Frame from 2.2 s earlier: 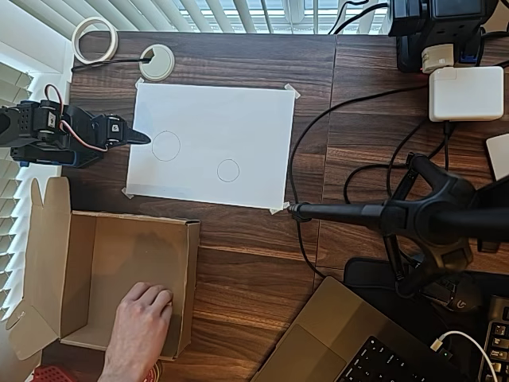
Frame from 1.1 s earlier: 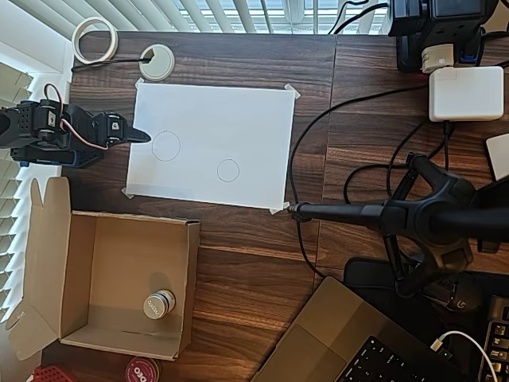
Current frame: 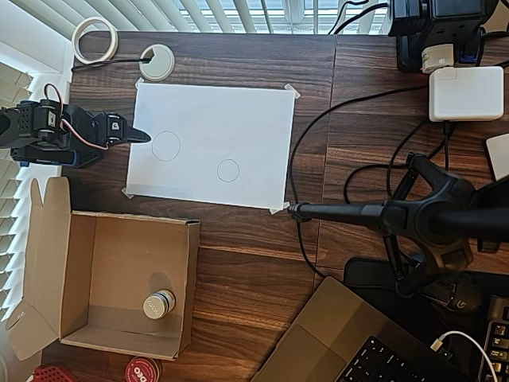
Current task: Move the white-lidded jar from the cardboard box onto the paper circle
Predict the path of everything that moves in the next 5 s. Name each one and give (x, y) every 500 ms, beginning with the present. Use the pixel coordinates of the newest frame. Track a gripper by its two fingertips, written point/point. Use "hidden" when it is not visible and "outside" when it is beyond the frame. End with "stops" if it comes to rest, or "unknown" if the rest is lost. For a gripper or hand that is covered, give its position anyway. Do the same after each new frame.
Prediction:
black robot gripper: (150, 138)/(150, 141) (150, 140)/(150, 143) (162, 135)/(150, 142) (167, 132)/(157, 152) (170, 184)/(153, 216) (172, 226)/(150, 257) (173, 262)/(147, 289) (175, 298)/(144, 321) (175, 304)/(145, 327) (176, 303)/(146, 325) (177, 302)/(148, 323)

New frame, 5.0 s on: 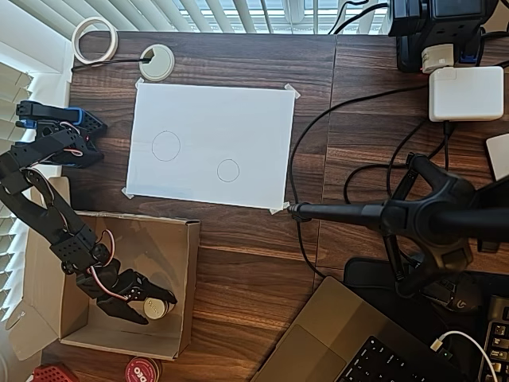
small white-lidded jar: (159, 304) (159, 304) (159, 304) (154, 308) (175, 288) (230, 185) (227, 179) (225, 173) (223, 169) stops
black robot gripper: (177, 302)/(148, 323) (176, 302)/(150, 321) (175, 302)/(151, 318) (172, 306)/(146, 325) (190, 279)/(164, 307) (241, 169)/(230, 205) (238, 165)/(230, 197) (235, 160)/(229, 189) (234, 156)/(229, 183) stops

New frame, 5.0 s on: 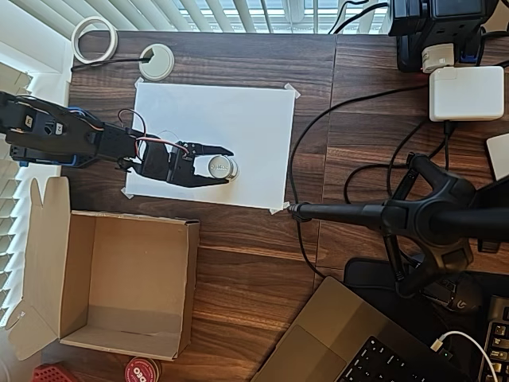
black robot gripper: (233, 154)/(229, 181) (234, 154)/(230, 181) (224, 140)/(220, 175) (205, 132)/(200, 162) (169, 135)/(166, 140) (153, 137)/(152, 139) stops

